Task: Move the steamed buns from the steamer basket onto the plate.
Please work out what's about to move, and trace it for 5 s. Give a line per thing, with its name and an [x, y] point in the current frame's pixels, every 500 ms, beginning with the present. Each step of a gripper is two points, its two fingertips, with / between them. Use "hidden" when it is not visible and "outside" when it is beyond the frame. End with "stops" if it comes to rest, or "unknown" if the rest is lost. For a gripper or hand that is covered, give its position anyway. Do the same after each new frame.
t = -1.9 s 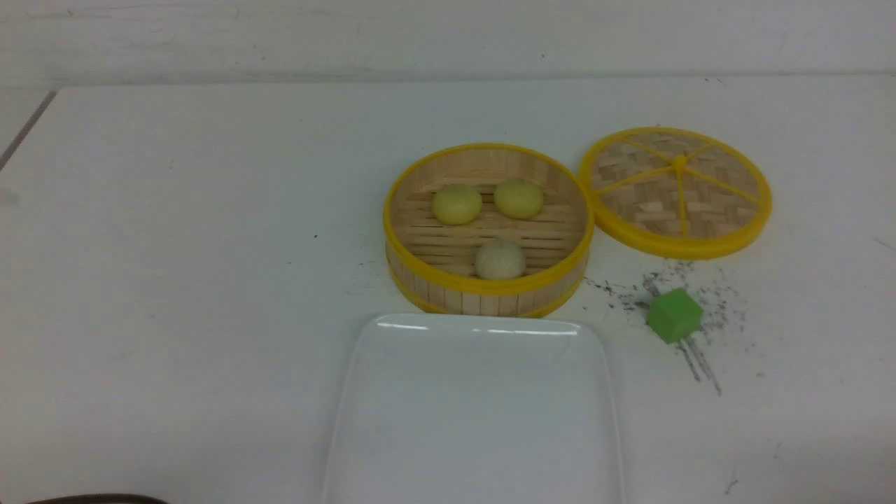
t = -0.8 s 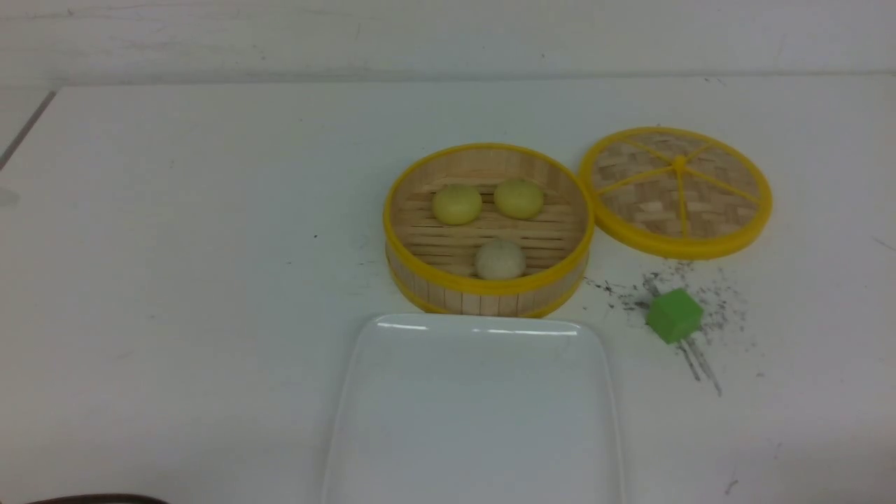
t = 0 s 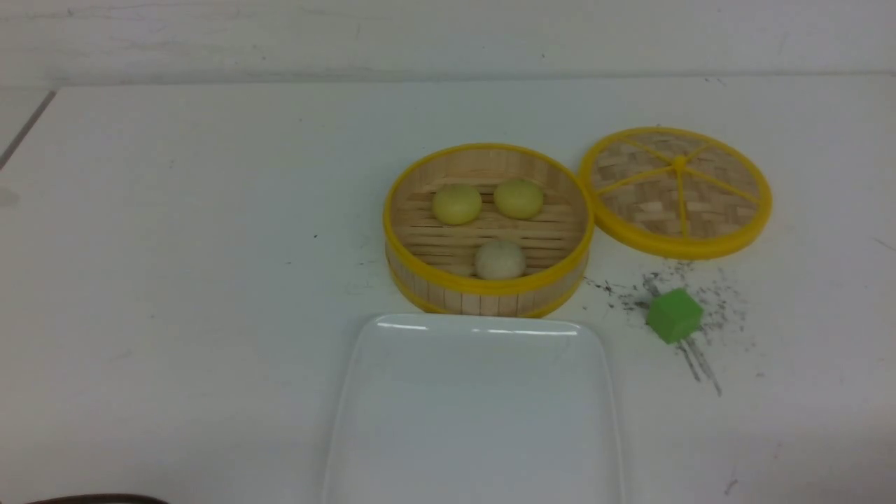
robot's left gripper: outside outside outside outside outside outside/[63, 485] [46, 490]/[62, 469] outside [4, 373]/[39, 362] [30, 331]/[66, 327] [45, 332]/[82, 330]
robot's right gripper: outside outside outside outside outside outside outside outside outside [812, 91]/[826, 86] [598, 107]/[612, 95]

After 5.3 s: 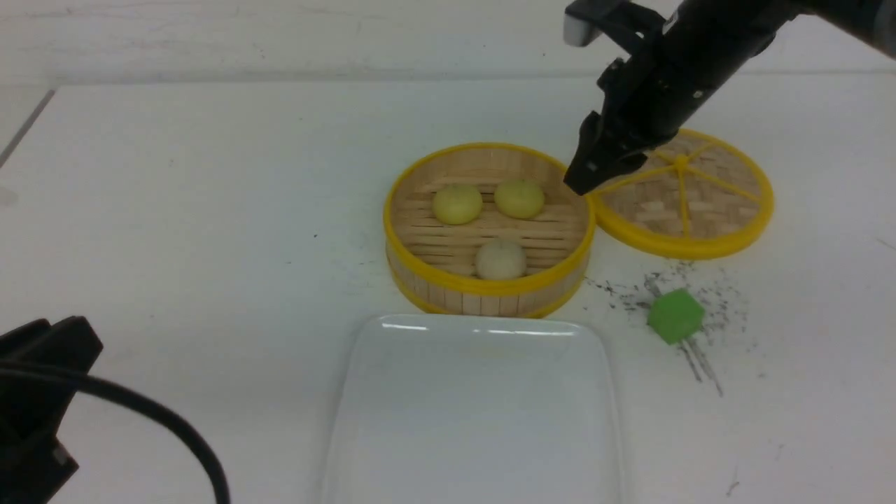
yellow steamed bun: [519, 199] [519, 199] [519, 199] [519, 197] [518, 196] [525, 184] [560, 134] [562, 185] [589, 419] [582, 490] [570, 489]
robot's left gripper: [52, 333]/[88, 332] [82, 359]/[117, 360] [87, 364]/[121, 365] [90, 368]/[125, 370] [90, 368]/[125, 370] [90, 368]/[125, 370] [90, 369]/[124, 370] [87, 366]/[121, 367] [88, 367]/[122, 368] stops
robot's right gripper: [562, 164]/[576, 153] [543, 141]/[574, 115] [504, 169]/[523, 152] [506, 180]/[521, 168] [504, 192]/[516, 181] [510, 167]/[511, 167] [553, 37]/[553, 37] [564, 106]/[565, 106] [568, 400]/[568, 399] [552, 468]/[552, 467] [543, 485]/[562, 455]

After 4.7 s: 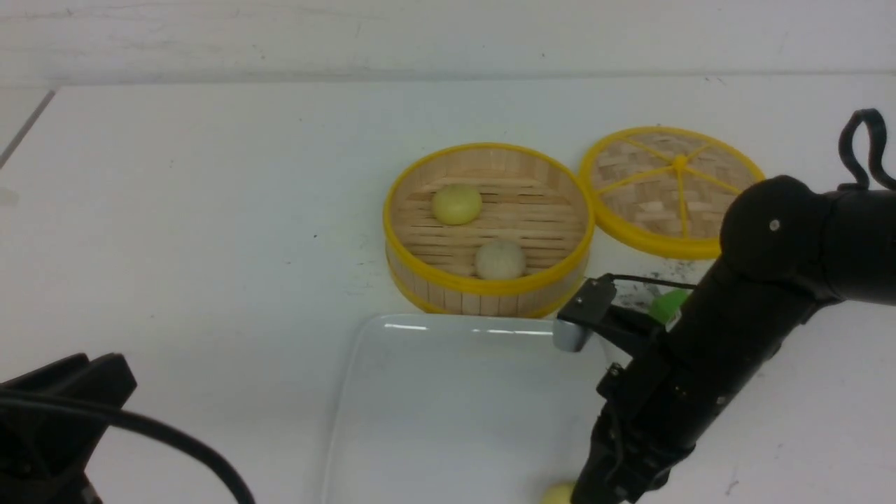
yellow steamed bun: [574, 501] [567, 480] [564, 465] [564, 456] stops
white steamed bun: [500, 260] [500, 260] [500, 260] [500, 260] [500, 260] [504, 251] [533, 134] [559, 398] [503, 468] [495, 481] [487, 494]
robot's left gripper: [89, 369]/[124, 370] [96, 373]/[130, 375] [127, 383]/[159, 384] [144, 388]/[175, 392] [154, 401]/[185, 406] [153, 399]/[184, 404] [142, 385]/[174, 389] [135, 372]/[167, 376] [136, 371]/[168, 375] [135, 370]/[167, 374] [139, 364]/[171, 368]
robot's right gripper: [553, 475]/[555, 472] [516, 431]/[540, 392] [494, 197]/[508, 167] [466, 228]/[490, 204] [476, 235]/[502, 212] [493, 228]/[494, 226] [526, 105]/[527, 104] [533, 359]/[534, 357] [480, 428]/[481, 426] [465, 472]/[467, 465] [451, 458]/[471, 400]

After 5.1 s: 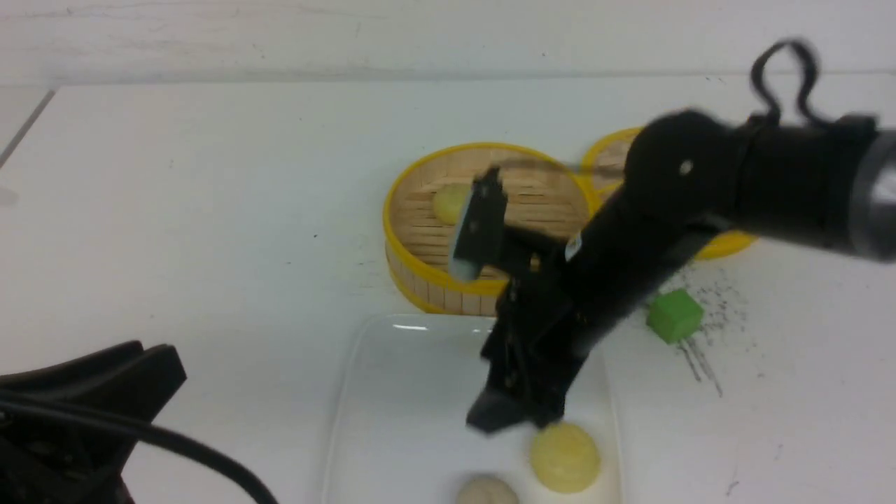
yellow steamed bun: [456, 204] [456, 204] [456, 204] [456, 204] [456, 204] [456, 204] [456, 204] [456, 204] [452, 190] [446, 127] [420, 240]
robot's left gripper: [144, 358]/[176, 363] [158, 341]/[188, 349] [227, 212]/[251, 220] [286, 107]/[311, 120] [391, 141]/[416, 157] [393, 175]/[418, 189] [430, 160]/[454, 180] [426, 182]/[448, 204] [461, 188]/[475, 204] [463, 152]/[464, 153] [348, 28]/[351, 28]
robot's right gripper: [452, 402]/[471, 346] [648, 123]/[697, 71] outside outside outside stops

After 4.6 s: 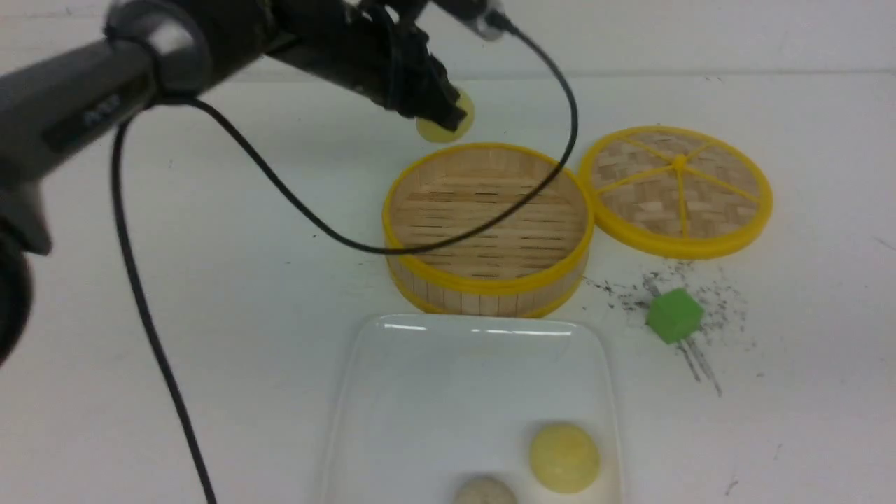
yellow steamed bun: [445, 115] [414, 271] [383, 427] [378, 487] [390, 484] [399, 491] [408, 500] stops
robot's left gripper: [452, 94]/[454, 96] [330, 54]/[332, 54] [396, 364]/[398, 365] [378, 463]/[380, 464] [395, 470]/[401, 475] [396, 378]/[455, 410] [362, 146]/[415, 176] outside/[88, 114] outside outside outside

